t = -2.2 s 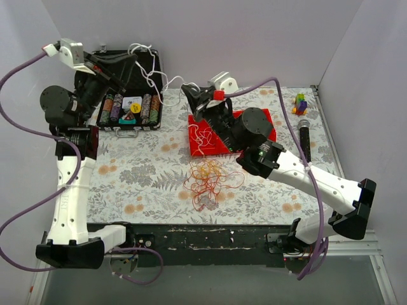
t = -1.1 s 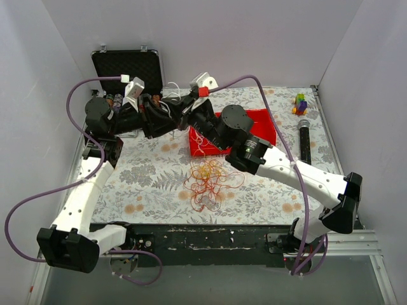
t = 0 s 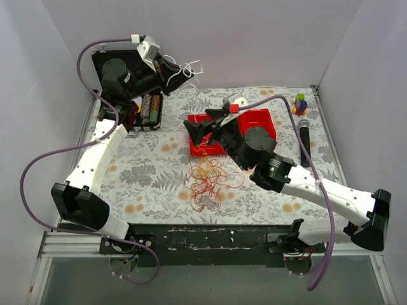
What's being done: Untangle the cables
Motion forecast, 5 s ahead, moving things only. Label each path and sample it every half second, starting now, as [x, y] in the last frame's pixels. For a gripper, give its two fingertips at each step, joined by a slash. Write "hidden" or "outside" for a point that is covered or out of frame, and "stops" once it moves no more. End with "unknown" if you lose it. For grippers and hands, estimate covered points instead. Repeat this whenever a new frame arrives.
white cable: [187, 73] [191, 73] [193, 71] [193, 67] [198, 57] [205, 119] [206, 129] [206, 137] stops
yellow cable: [206, 170] [206, 170] [206, 170] [208, 170] [221, 167] [227, 166] [228, 166] [229, 166] [226, 166] [228, 157] [230, 145]
yellow cable: [205, 172] [205, 172] [205, 172] [206, 172] [209, 172] [212, 172] [213, 172] [214, 172] [214, 172] [216, 172] [221, 170]
orange cable: [212, 184] [212, 184] [212, 184] [212, 184] [212, 184] [215, 184] [216, 184] [216, 184] [216, 184] [217, 184] [223, 186]
robot's left gripper: [193, 72]/[194, 72] [200, 69]/[200, 70] [202, 68]/[203, 69] [196, 61]/[197, 61] [202, 47]/[203, 47] [216, 99]/[217, 100] [212, 131]/[213, 131] [200, 135]/[213, 140] [199, 110]/[217, 118] [198, 153]/[209, 163] [207, 174]/[214, 186]
robot's right gripper: [185, 120]/[205, 109] [202, 156]/[221, 146] [195, 148]/[198, 146] [206, 156]/[206, 156] [237, 165]/[237, 165] [245, 161]/[245, 161] [248, 158]/[248, 158] [247, 158]/[247, 158] [241, 158]/[241, 158] [235, 145]/[235, 145] [226, 118]/[226, 118]

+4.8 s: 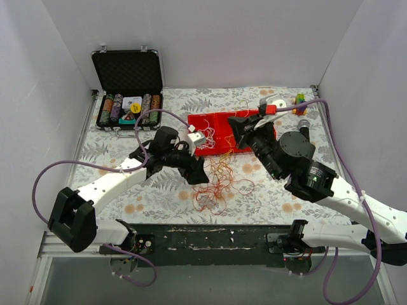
yellow cable: [229, 147] [233, 140] [255, 128] [253, 127] [241, 127] [242, 125] [244, 125] [241, 126] [264, 121] [359, 139] [334, 129]
yellow cable: [220, 170] [224, 169] [235, 168] [237, 168] [228, 168] [230, 167] [229, 167] [199, 169] [184, 170] [173, 172] [169, 171]
orange cable: [223, 186] [225, 187] [229, 186] [232, 186] [230, 188] [230, 188] [230, 188] [215, 183] [205, 181] [197, 180] [195, 179]
orange cable: [212, 191] [215, 192] [219, 191] [224, 190] [222, 191] [222, 191] [222, 190] [204, 185] [192, 184] [185, 184] [184, 184]
robot's left gripper: [201, 169]/[209, 180] [214, 189]/[214, 189] [196, 193]/[197, 194] [190, 163]/[200, 177] [213, 158]/[215, 181] [221, 168]/[221, 179] [223, 165]/[223, 166] [178, 169]/[179, 170] [158, 168]/[158, 168] [137, 177]/[138, 178] [144, 162]/[145, 162]
robot's right gripper: [229, 117]/[229, 117] [231, 106]/[231, 106] [264, 82]/[264, 82] [260, 76]/[260, 76] [230, 80]/[230, 80] [239, 79]/[239, 79] [238, 81]/[238, 81] [278, 71]/[278, 71] [327, 69]/[327, 69] [406, 71]/[406, 71] [354, 68]/[354, 68]

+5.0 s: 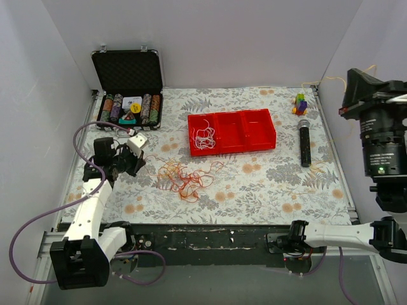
yellow cable: [329, 127] [235, 124] [252, 122] [230, 120] [235, 124] [235, 128] [231, 130] [230, 133] [231, 136] [233, 132] [233, 133]
robot's left gripper: [145, 162]/[145, 162] [151, 166]/[152, 166] [151, 168]/[152, 168] [152, 168]/[152, 169] [152, 168]/[152, 169] [152, 169]/[153, 169] [152, 169]/[153, 169] [152, 169]/[153, 169] [153, 169]/[153, 170] [153, 170]/[154, 170] [154, 163]/[154, 163]
robot's right gripper: [350, 68]/[350, 68] [263, 57]/[263, 57] [242, 48]/[242, 48] [238, 49]/[238, 49] [237, 52]/[237, 52] [230, 60]/[230, 60] [236, 96]/[236, 96] [228, 109]/[228, 109] [227, 129]/[227, 129] [221, 115]/[227, 114] [209, 107]/[220, 105]

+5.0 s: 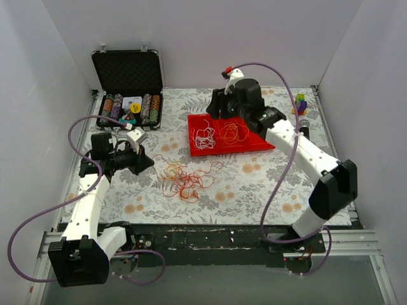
yellow cable: [171, 173] [171, 173] [172, 175] [172, 175] [173, 166] [175, 156] [215, 96] [231, 77] [228, 102] [230, 124] [231, 135]
robot's left gripper: [154, 162]/[154, 162] [155, 168]/[156, 168] [154, 169]/[155, 170] [154, 172]/[154, 172] [153, 173]/[154, 174] [150, 178]/[151, 178] [146, 183]/[147, 183] [146, 185]/[146, 186] [148, 177]/[148, 178] [150, 178]/[150, 178] [150, 171]/[150, 171]
robot's right gripper: [206, 110]/[218, 107] [187, 173]/[196, 165] [171, 160]/[180, 153] [172, 163]/[180, 158] [175, 164]/[175, 164] [179, 137]/[179, 137] [224, 81]/[224, 81] [242, 56]/[242, 56] [236, 80]/[236, 80] [234, 106]/[234, 106] [233, 127]/[236, 126]

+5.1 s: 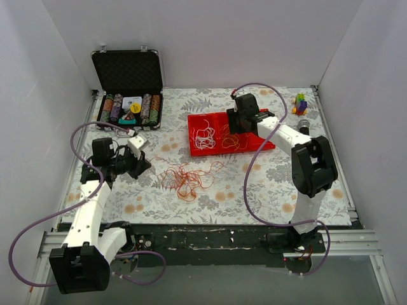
orange cable: [190, 175] [189, 173] [191, 173] [192, 173] [192, 172] [198, 164] [199, 155] [194, 152] [198, 144] [240, 122] [250, 119]
orange cable: [183, 183] [184, 183] [185, 183] [186, 184] [187, 185] [194, 182] [204, 174] [196, 177] [196, 173] [189, 172] [191, 171]
robot's left gripper: [151, 164]/[151, 165] [156, 146]/[156, 146] [167, 149]/[167, 149] [170, 152]/[170, 153] [169, 149]/[171, 153] [164, 154]/[172, 169] [177, 155]/[183, 172] [186, 166]/[186, 180] [181, 162]/[181, 163] [161, 185]/[162, 186] [168, 174]/[168, 175]
robot's right gripper: [231, 130]/[241, 128] [218, 96]/[234, 88] [174, 153]/[179, 133] [171, 162]/[176, 143] [165, 158]/[165, 158] [183, 128]/[183, 128] [182, 121]/[182, 121] [179, 120]/[179, 120] [186, 108]/[186, 108] [264, 43]/[264, 43] [264, 56]/[264, 56]

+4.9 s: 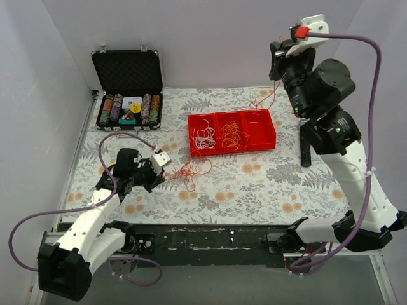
orange cable: [247, 117] [252, 122] [254, 125] [257, 130] stops
orange cable: [189, 172] [191, 172] [191, 174] [189, 179] [189, 180] [189, 180] [188, 178] [189, 182] [186, 180] [187, 177] [187, 174]
robot's left gripper: [164, 179]/[165, 180] [171, 177]/[172, 177] [173, 181]/[173, 181] [174, 183]/[174, 184] [175, 181]/[175, 182] [175, 177]/[175, 178] [177, 169]/[177, 170] [178, 169]/[178, 170] [174, 152]/[179, 163] [172, 158]/[182, 176] [181, 166]/[182, 167]
robot's right gripper: [273, 42]/[273, 42] [259, 75]/[259, 75] [262, 91]/[262, 91] [266, 98]/[266, 98] [254, 116]/[264, 115] [251, 107]/[267, 105] [193, 178]/[202, 159] [172, 171]/[181, 153] [178, 157]/[178, 157] [182, 143]/[182, 143] [180, 143]/[180, 143]

